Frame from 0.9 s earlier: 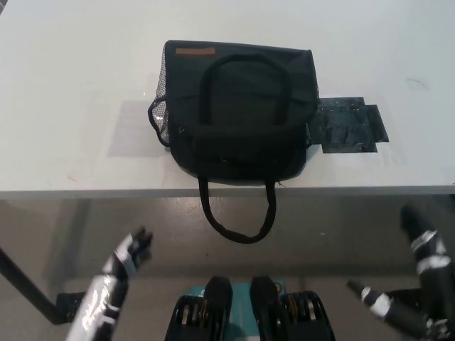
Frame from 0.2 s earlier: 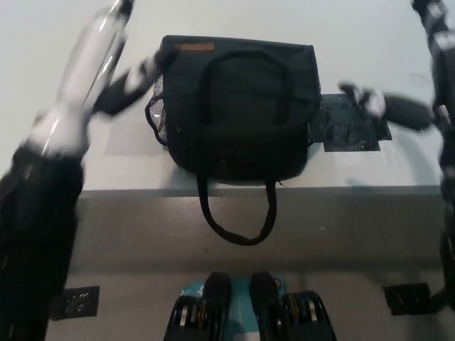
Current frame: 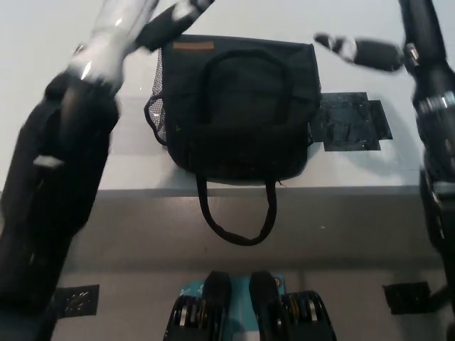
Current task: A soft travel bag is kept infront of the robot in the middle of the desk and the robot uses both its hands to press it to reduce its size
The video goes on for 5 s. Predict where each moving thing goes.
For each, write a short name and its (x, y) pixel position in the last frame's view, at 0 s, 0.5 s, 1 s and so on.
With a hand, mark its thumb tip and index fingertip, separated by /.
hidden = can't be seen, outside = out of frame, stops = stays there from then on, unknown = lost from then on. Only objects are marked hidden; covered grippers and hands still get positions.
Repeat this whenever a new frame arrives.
black soft travel bag: (238, 114) (238, 114) (238, 114) (238, 114) (237, 131) (235, 143) (235, 147) (240, 144) (241, 132) (241, 128) (241, 128)
left robot hand: (218, 0)/(174, 0) outside (252, 2)/(213, 0) (246, 20)/(207, 0) (246, 89)/(210, 61) (247, 131)/(212, 97) (246, 144)/(214, 106) (249, 143)/(219, 105) (249, 36)/(213, 21) outside (200, 116)/(188, 32)
right robot hand: (315, 37)/(380, 0) (271, 0)/(318, 0) (244, 53)/(282, 0) (250, 58)/(287, 0) (248, 97)/(280, 47) (250, 129)/(269, 88) (256, 140)/(260, 108) (265, 135)/(267, 104) (281, 27)/(319, 20) outside (317, 91)/(380, 0)

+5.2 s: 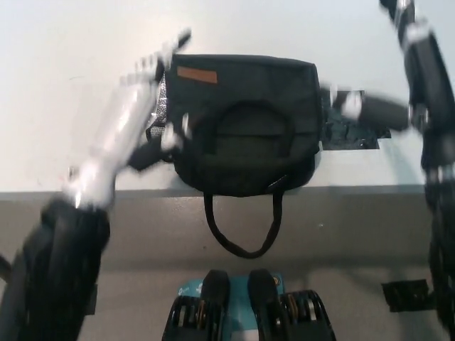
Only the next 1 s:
left robot hand: (200, 116)/(188, 32) (176, 223)/(169, 169) (165, 224)/(167, 194)
right robot hand: (317, 91)/(380, 0) (308, 226)/(356, 135) (313, 245)/(355, 181)

